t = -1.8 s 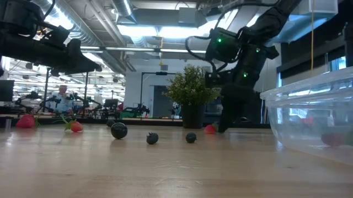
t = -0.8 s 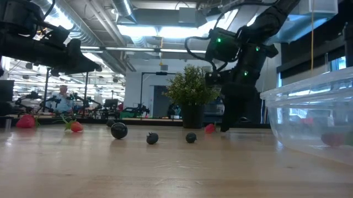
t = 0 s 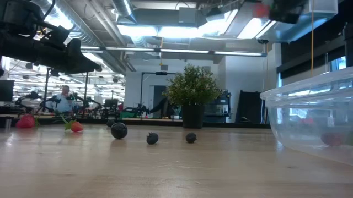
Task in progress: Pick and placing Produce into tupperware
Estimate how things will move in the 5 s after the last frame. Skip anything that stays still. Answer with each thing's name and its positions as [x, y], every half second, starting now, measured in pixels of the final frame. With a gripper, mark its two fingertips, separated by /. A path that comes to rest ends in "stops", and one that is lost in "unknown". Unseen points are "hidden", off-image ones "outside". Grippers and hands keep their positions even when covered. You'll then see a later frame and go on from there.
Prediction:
red strawberry: [261, 10] [306, 90] [322, 119] [330, 134] [334, 140] stops
robot's right gripper: [291, 18]/[291, 18] [349, 98]/[349, 98] outside outside [310, 44]/[293, 54] outside outside [199, 32]/[177, 40] [200, 78]/[183, 78] [184, 83]/[171, 81] [175, 102]/[155, 102]

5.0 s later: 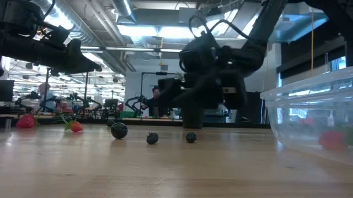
red strawberry: [334, 140] [334, 140] [346, 142] [349, 143] stops
small dark blueberry: [191, 137] [191, 137] [191, 137] [191, 137] [189, 137] [188, 137] [187, 137] [183, 137] [198, 100] [216, 55] hidden
robot's right gripper: [175, 102]/[155, 102] [195, 125]/[169, 120] [208, 138]/[177, 131] [208, 140]/[177, 136] [193, 138]/[167, 135] [193, 147]/[169, 142] [197, 157]/[184, 155] [192, 159]/[185, 158] [174, 123]/[171, 124] [193, 33]/[192, 36] [285, 44]/[283, 48]

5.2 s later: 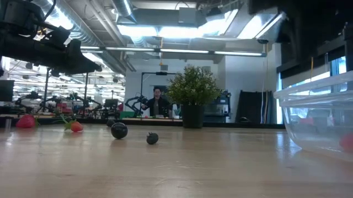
robot's left gripper: [95, 71]/[99, 69] [95, 71]/[99, 69] [95, 71]/[99, 69] [95, 71]/[99, 69] [95, 70]/[99, 68] [95, 70]/[99, 68] [95, 70]/[99, 68] [97, 66]/[101, 62] [99, 46]/[103, 42] [99, 50]/[105, 41] [108, 69]/[113, 66]
robot's right gripper: [315, 65]/[312, 68] outside outside outside/[258, 1] outside [241, 9]/[237, 19] [250, 44]/[247, 53] stops

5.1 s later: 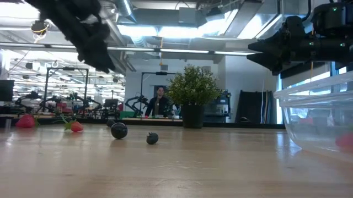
dark blackberry: [111, 123] [111, 123] [111, 123] [111, 123] [111, 123] [115, 118] [120, 112] [123, 108] hidden hidden hidden
robot's left gripper: [109, 74]/[114, 71] [111, 100]/[117, 99] [107, 119]/[111, 121] [110, 126]/[114, 128] [111, 126]/[114, 128] [112, 126]/[113, 127] [112, 126]/[114, 127] [156, 79]/[156, 75] [224, 8]/[226, 0] [306, 41]/[313, 32] [327, 84]/[337, 77]
robot's right gripper: [250, 46]/[248, 56] [250, 46]/[248, 56] [250, 46]/[248, 56] [250, 46]/[248, 56] [250, 46]/[248, 56] [250, 46]/[248, 56] [250, 46]/[248, 56] [250, 46]/[248, 56] [253, 41]/[249, 53] stops

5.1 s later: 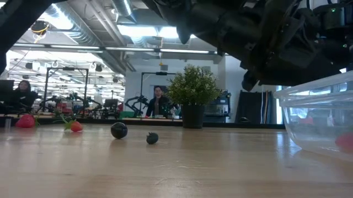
robot's left gripper: [325, 85]/[337, 76] [314, 64]/[326, 51] [189, 28]/[187, 19] [140, 36]/[134, 24] [148, 51]/[143, 39] [154, 59]/[150, 51] [163, 91]/[162, 86] [167, 101]/[168, 98] [166, 125]/[170, 123] [156, 140]/[160, 141] [158, 139]/[162, 139]
robot's right gripper: [255, 41]/[249, 54] [255, 41]/[249, 55] [256, 45]/[250, 59] [256, 45]/[250, 58] [256, 46]/[250, 58] [256, 46]/[250, 59] [256, 46]/[250, 59] [256, 47]/[250, 59] [256, 50]/[250, 63] stops

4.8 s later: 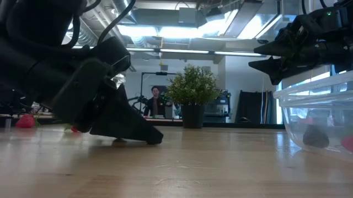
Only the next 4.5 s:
robot's left gripper: [157, 139]/[161, 140] [158, 140]/[161, 140] [153, 148]/[154, 149] [174, 117]/[175, 116] [233, 82]/[234, 81] [276, 13]/[278, 11] [308, 34]/[312, 32] [347, 77]/[352, 75] [336, 90]/[345, 88] [337, 81]/[351, 77]

